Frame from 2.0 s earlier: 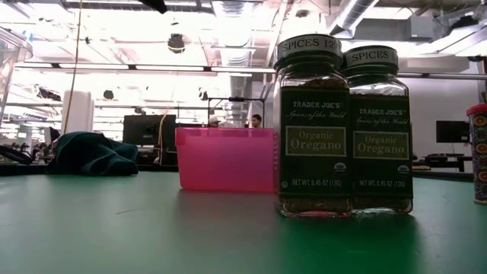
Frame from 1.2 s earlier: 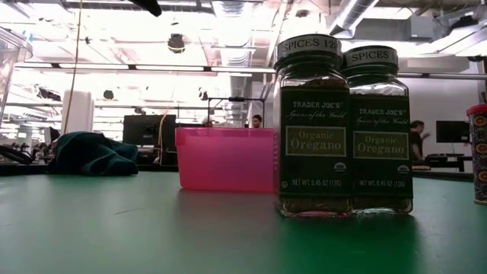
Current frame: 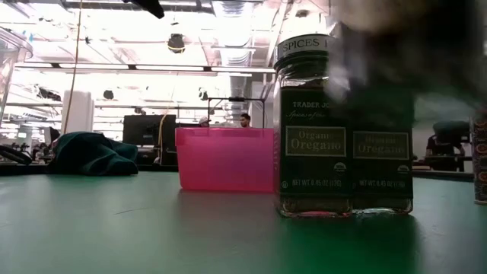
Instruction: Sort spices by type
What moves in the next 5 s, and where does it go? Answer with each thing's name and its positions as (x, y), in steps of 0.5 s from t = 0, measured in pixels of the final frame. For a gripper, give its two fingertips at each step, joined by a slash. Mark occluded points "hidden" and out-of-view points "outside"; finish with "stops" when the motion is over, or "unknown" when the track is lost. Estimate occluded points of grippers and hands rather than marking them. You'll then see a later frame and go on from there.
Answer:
pale-label spice jar: (407, 15) (228, 4) (234, 62) (234, 93) hidden hidden hidden hidden hidden hidden hidden
robot's left gripper: (162, 17)/outside (164, 1)/outside (175, 6)/outside (183, 42)/(186, 26) (184, 57)/(187, 42) (184, 56)/(187, 40) (183, 55)/(186, 39) (177, 62)/(179, 44) (178, 51)/(184, 27) (176, 42)/(181, 9) (169, 46)/(173, 13)
robot's right gripper: outside outside (225, 47)/(240, 52) (223, 78)/(238, 84) (229, 107)/(244, 111) (227, 107)/(243, 113) (231, 100)/(250, 107) (285, 59)/(293, 78) outside outside outside

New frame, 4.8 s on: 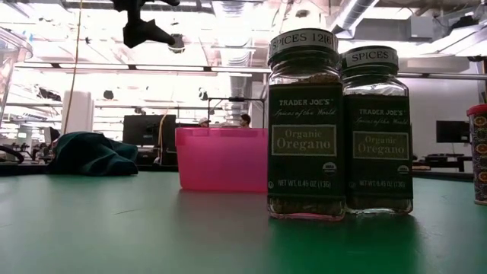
robot's left gripper: (173, 42)/(177, 8) (169, 46)/(173, 13) (169, 46)/(173, 14) (169, 46)/(172, 14) (169, 46)/(172, 14) (169, 45)/(171, 12) (164, 49)/(166, 17) (164, 48)/(165, 16) (166, 47)/(166, 14) (167, 20)/outside (168, 25)/outside
robot's right gripper: outside outside outside outside outside outside outside outside outside outside (383, 25)/(364, 44)

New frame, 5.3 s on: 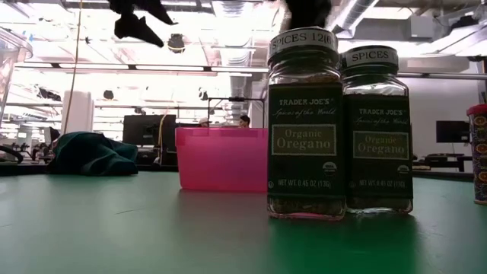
green-label oregano jar: (376, 130) (376, 130) (376, 130) (376, 130) (376, 130) (376, 130) (376, 130) (376, 130) (376, 130) (373, 130) (373, 92)
pale-label spice jar: hidden (250, 81) (257, 115) (254, 131) hidden hidden hidden hidden hidden hidden hidden
robot's left gripper: (163, 46)/(171, 26) (166, 54)/(173, 36) (169, 59)/(177, 43) (169, 62)/(178, 45) (171, 60)/(179, 41) (174, 57)/(176, 31) (175, 38)/outside outside outside outside outside
robot's right gripper: (286, 58)/(292, 63) (241, 81)/(254, 85) (254, 109)/(266, 109) (249, 129)/(261, 127) (250, 128)/(266, 130) (280, 73)/(291, 82) outside/(347, 32) (384, 16)/(349, 65) (377, 64)/(343, 97) (365, 93)/(344, 114) (374, 78)/(357, 92)

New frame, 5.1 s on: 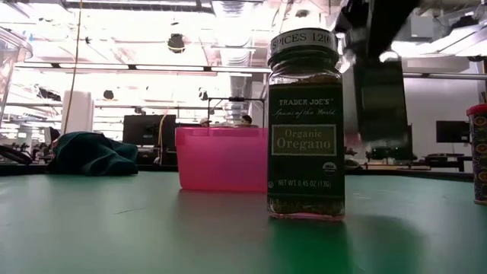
green-label oregano jar: (306, 125) (306, 125) (306, 125) (306, 125) (306, 125) (306, 125) (306, 125) (305, 125) (294, 103) (269, 30) (288, 96)
green-label oregano jar: (374, 82) (306, 102) (252, 125) (256, 148) stops
robot's left gripper: outside outside (163, 4)/outside (169, 8)/outside (178, 2)/outside outside outside outside outside outside outside
robot's right gripper: (368, 63)/(353, 79) (260, 47)/(268, 59) (243, 112)/(255, 117) (250, 88)/(264, 97) outside/(282, 33) outside/(298, 26) (292, 13)/(266, 70) (322, 120)/(292, 138) (299, 113)/(286, 126) (270, 27)/(272, 38) (287, 100)/(292, 101)

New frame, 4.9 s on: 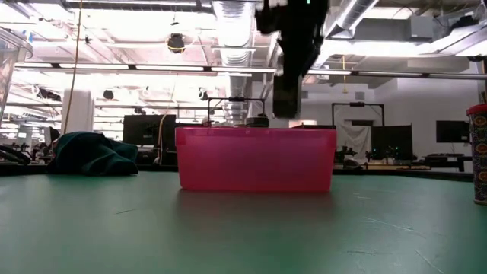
green-label oregano jar: (288, 85) (289, 139) (288, 148) stops
red-lidded smoked paprika tin: (483, 154) (483, 154) (483, 154) (483, 154) (483, 154) (482, 154) (481, 154) (477, 154) (466, 154) stops
robot's left gripper: outside outside outside outside outside outside outside outside outside outside (172, 4)/outside
robot's right gripper: (285, 89)/(290, 90) (280, 133)/(287, 133) (283, 140)/(292, 143) (295, 127)/(304, 132) (384, 70)/(388, 81) outside outside outside outside outside (353, 60)/(359, 72)

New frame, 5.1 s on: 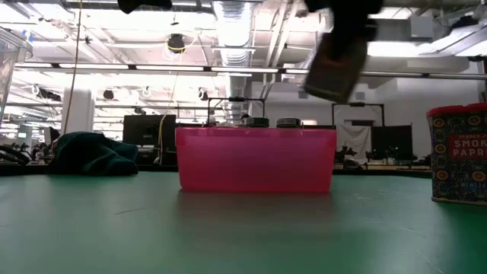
red-lidded smoked paprika tin: (466, 154) (466, 154) (466, 154) (466, 154) (466, 154) (466, 154) (463, 151) (457, 144) (334, 58) (314, 89) (298, 114)
red-lidded smoked paprika tin: (336, 67) (266, 98) (267, 130) (271, 152) (271, 152) (271, 152) (271, 152) (271, 152) (271, 152) (267, 152) (264, 151)
robot's left gripper: (171, 5)/outside (167, 8)/outside (162, 15)/outside (153, 10)/outside (150, 6)/outside stops
robot's right gripper: (333, 59)/(339, 72) (243, 86)/(268, 100) (243, 110)/(280, 122) (314, 58)/(339, 73) (434, 71)/(435, 80) outside/(484, 98) outside/(485, 152) (460, 146)/(461, 153) (322, 56)/(342, 69) (289, 102)/(313, 110) (277, 108)/(307, 117)

